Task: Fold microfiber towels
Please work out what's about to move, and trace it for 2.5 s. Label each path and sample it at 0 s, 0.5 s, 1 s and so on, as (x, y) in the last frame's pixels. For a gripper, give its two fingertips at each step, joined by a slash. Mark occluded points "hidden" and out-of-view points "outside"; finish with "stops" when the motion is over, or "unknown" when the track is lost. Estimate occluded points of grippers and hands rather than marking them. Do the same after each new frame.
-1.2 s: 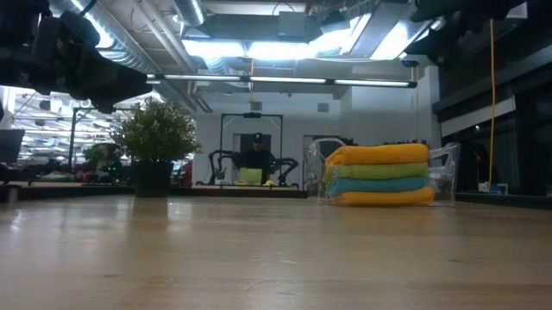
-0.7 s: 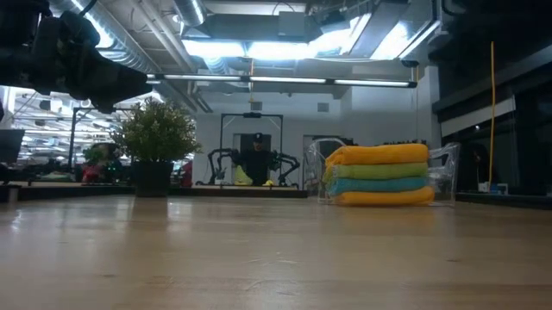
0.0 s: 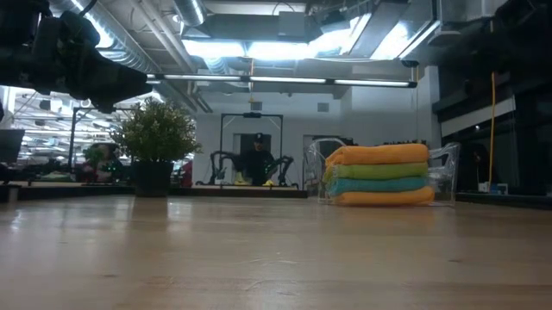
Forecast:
robot's right gripper: (470, 43)/(445, 62) (462, 61)/(437, 78) (461, 66)/(436, 82) (461, 62)/(437, 79) (453, 64)/(432, 80) (455, 63)/(433, 79)

